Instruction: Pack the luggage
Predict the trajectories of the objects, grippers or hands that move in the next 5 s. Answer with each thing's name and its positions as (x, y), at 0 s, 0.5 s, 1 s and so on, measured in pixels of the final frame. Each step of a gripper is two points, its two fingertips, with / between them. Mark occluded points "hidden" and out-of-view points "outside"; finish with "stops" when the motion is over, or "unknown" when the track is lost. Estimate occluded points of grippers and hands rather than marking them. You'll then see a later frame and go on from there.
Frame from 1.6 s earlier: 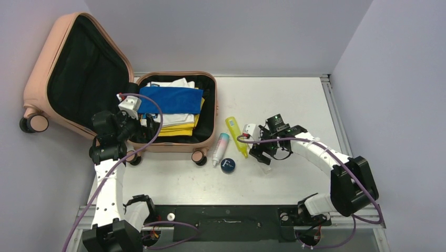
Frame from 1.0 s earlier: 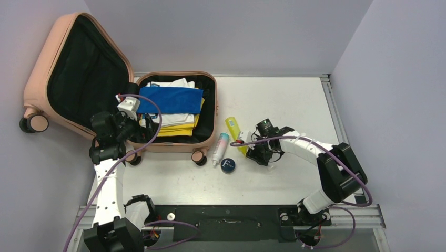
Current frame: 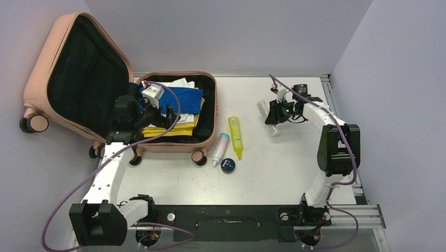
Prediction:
clear rectangular plastic case: (268, 118) (258, 111) (248, 107) (238, 116) (233, 121) (228, 118) (218, 111) (208, 103) stops
robot's left gripper: (163, 107)/(180, 115) (208, 99)/(215, 106) (234, 105)/(234, 113) (235, 107)/(235, 114) (235, 110)/(236, 112) (223, 104)/(224, 105) (203, 91)/(206, 92) (207, 92)/(211, 93) (203, 94)/(211, 96) (200, 93)/(215, 98) (198, 77)/(216, 84)
robot's right gripper: (265, 123)/(268, 121) (253, 113)/(254, 112) (246, 112)/(247, 110) (235, 124)/(234, 121) (232, 127)/(232, 124) (247, 112)/(250, 104) (253, 111)/(262, 105) (254, 112)/(262, 106) (254, 112)/(262, 106) (254, 115)/(263, 108) (260, 111)/(274, 105)

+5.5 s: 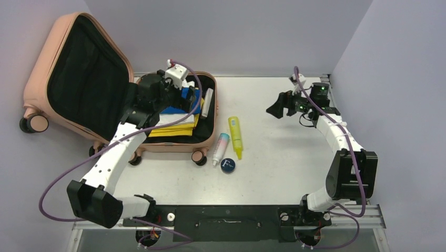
yellow-green bottle: (236, 137) (236, 137) (236, 137) (236, 137) (237, 137) (237, 137) (238, 136) (243, 133) (246, 133) (249, 132) (253, 127)
robot's left gripper: (176, 87)/(196, 97) (181, 113)/(195, 128) (179, 114)/(194, 129) (180, 115)/(194, 129) (175, 113)/(189, 125) stops
robot's right gripper: (266, 111)/(278, 104) (225, 157)/(225, 137) (230, 136)/(240, 122) (228, 138)/(241, 126) (230, 141)/(242, 130) (230, 141)/(242, 130) (231, 139)/(243, 129) (236, 134)/(247, 127) (238, 133)/(244, 129) (244, 131)/(250, 129) (252, 124)/(256, 125)

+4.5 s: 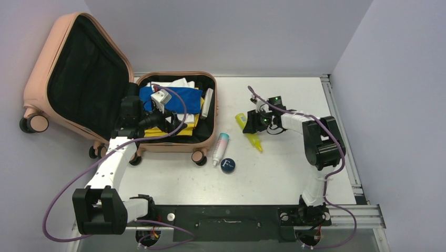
yellow-green bottle: (249, 132) (253, 127) (255, 123) (253, 123) (251, 127) (251, 132) (249, 137) (244, 138) (239, 140) stops
robot's left gripper: (174, 113)/(187, 124) (174, 113)/(187, 124) (179, 115)/(191, 125) (207, 110)/(217, 125) (225, 113)/(234, 123) (235, 112)/(242, 119) (239, 118)/(244, 123) stops
robot's right gripper: (244, 131)/(250, 129) (252, 124)/(256, 125) (251, 120)/(253, 121) (250, 118)/(251, 118) (246, 122)/(246, 121) (245, 131)/(244, 126) (246, 136)/(245, 132) (246, 137)/(245, 132) (245, 149)/(240, 138) (241, 153)/(234, 143) (238, 151)/(236, 147)

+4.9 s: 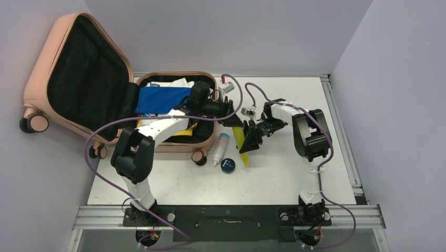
yellow-green bottle: (240, 141) (243, 136) (246, 132) (247, 129) (243, 124) (238, 120) (232, 115) (218, 104) (206, 91) (202, 99) (204, 112)
robot's left gripper: (240, 121)/(243, 124) (235, 121)/(240, 125) (243, 118)/(247, 122) (249, 126)/(252, 130) (249, 127)/(251, 129) (249, 127)/(251, 128) (231, 110)/(233, 112) (215, 101)/(219, 103) (202, 88)/(208, 90) (200, 96)/(207, 98) (204, 103)/(210, 104)
robot's right gripper: (238, 151)/(236, 148) (245, 142)/(243, 138) (244, 141)/(242, 137) (244, 140)/(243, 136) (244, 141)/(242, 137) (247, 141)/(243, 133) (252, 137)/(249, 129) (250, 138)/(255, 131) (258, 119)/(272, 112) stops

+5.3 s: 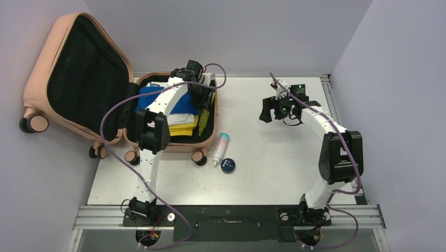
robot's left gripper: (204, 110)/(210, 111) (202, 106)/(209, 107) (200, 102)/(211, 104) (199, 100)/(215, 102) (193, 81)/(212, 84) (177, 84)/(197, 91) (187, 91)/(204, 106) (212, 119)/(217, 141) (216, 131)/(216, 154) (228, 143)/(227, 164) (227, 134)/(232, 153)
robot's right gripper: (260, 118)/(274, 113) (261, 118)/(275, 113) (261, 118)/(275, 113) (261, 118)/(275, 113) (261, 121)/(274, 116) (261, 114)/(275, 106) (270, 101)/(288, 91) (259, 122)/(271, 107) stops

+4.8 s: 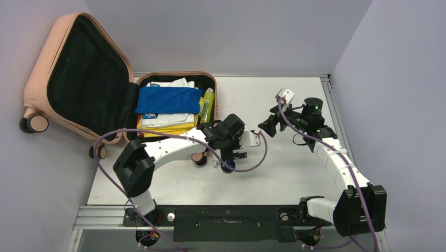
white and pink bottle with teal end: (220, 149) (220, 149) (220, 149) (221, 149) (221, 149) (225, 142) (227, 111) (213, 110) (201, 109) stops
robot's left gripper: (229, 134)/(231, 155) (223, 129)/(232, 143) (224, 131)/(235, 144) (220, 132)/(233, 147) (220, 140)/(229, 149) (229, 140)/(236, 145) (217, 97)/(226, 100) (197, 91)/(206, 93) (198, 101)/(206, 103) (193, 85)/(212, 91) (221, 147)/(223, 167)

